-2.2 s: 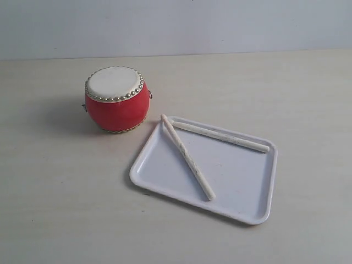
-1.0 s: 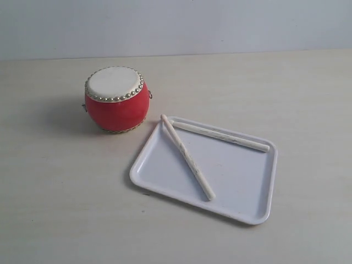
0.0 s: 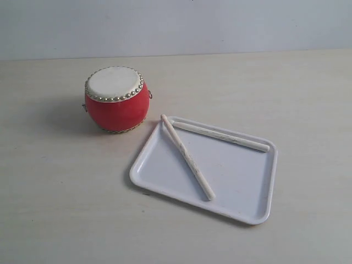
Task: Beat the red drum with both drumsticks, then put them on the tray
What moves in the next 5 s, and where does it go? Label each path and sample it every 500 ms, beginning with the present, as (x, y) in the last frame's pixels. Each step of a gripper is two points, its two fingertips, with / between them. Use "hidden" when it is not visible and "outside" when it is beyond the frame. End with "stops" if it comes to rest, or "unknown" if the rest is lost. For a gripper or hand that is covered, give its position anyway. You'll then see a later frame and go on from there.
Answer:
robot's left gripper: outside (10, 217)/(10, 218) (9, 215)/(9, 215) (10, 217)/(10, 217) (9, 216)/(9, 217) outside outside outside outside outside outside
robot's right gripper: outside (343, 172)/(343, 172) (327, 189)/(327, 188) stops

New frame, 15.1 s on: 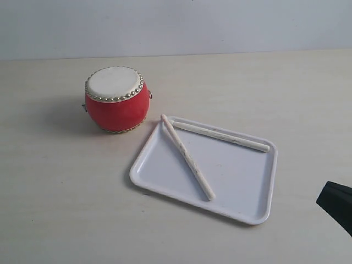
robot's right gripper: (321, 197)/(321, 197) outside outside outside outside (351, 183)/(351, 183) outside outside outside stops

